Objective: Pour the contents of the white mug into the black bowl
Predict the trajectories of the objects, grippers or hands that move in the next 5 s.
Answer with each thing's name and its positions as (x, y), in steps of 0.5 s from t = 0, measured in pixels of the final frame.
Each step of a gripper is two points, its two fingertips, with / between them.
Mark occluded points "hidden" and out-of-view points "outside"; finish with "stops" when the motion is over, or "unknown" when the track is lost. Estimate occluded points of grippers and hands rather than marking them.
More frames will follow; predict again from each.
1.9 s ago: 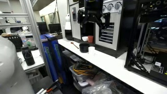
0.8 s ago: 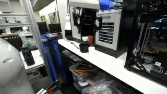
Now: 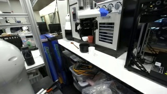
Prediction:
gripper: (93, 35)/(81, 37) (93, 35)/(81, 37) (92, 35)/(81, 37) (93, 43)/(85, 45) (96, 45)/(88, 47) (97, 46)/(89, 48) (96, 47)/(89, 49) (95, 49)/(88, 51) (97, 49)/(91, 52) (99, 49)/(93, 52) (99, 50)/(93, 53)

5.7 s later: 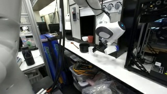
white mug: (92, 50) (92, 50) (92, 50) (92, 50) (92, 50) (92, 51) (91, 50) (89, 48) (88, 47) (87, 44) (86, 40)
gripper: (100, 50)/(94, 52) (99, 50)/(93, 52) (99, 51)/(93, 53) (98, 50)/(92, 52) (96, 51)/(93, 52) (95, 51)/(94, 52) (95, 50)/(94, 50) (91, 48)/(90, 48) (89, 47)/(88, 47) (90, 42)/(89, 43) (88, 37)/(87, 37)

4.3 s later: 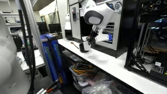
white mug: (87, 46) (86, 41) (86, 39) (87, 39) (89, 40) (90, 41) (89, 41) (89, 41) stops
gripper: (90, 45)/(89, 45) (89, 38)/(88, 39) (88, 35)/(87, 36) (88, 35)/(87, 35) (90, 36)/(90, 37) (90, 36)/(90, 37) (89, 37)/(89, 37) (89, 37)/(89, 38) (88, 38)/(88, 38) stops

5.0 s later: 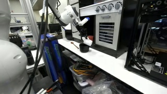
gripper: (87, 38)/(87, 38) (87, 38)/(87, 38) (87, 38)/(87, 38) (86, 36)/(86, 37) (86, 35)/(86, 36) (86, 37)/(86, 38) (86, 37)/(85, 37) (85, 37)/(84, 37) stops

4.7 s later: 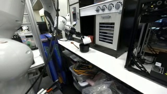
white mug: (87, 40) (87, 40) (86, 40) (86, 40) (86, 39) (86, 38) (86, 37) (86, 37) stops

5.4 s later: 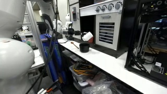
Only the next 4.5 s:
white mug: (88, 36) (87, 37) (86, 37) (85, 38) (85, 38) (84, 37) (85, 37) (87, 38) (89, 37) (89, 39)
gripper: (84, 34)/(84, 34) (84, 33)/(84, 33) (83, 34)/(83, 34) (83, 34)/(83, 34) (83, 34)/(83, 34) (83, 33)/(83, 33) (84, 33)/(83, 33) (86, 34)/(86, 34) (90, 34)/(89, 34) (90, 36)/(89, 37)

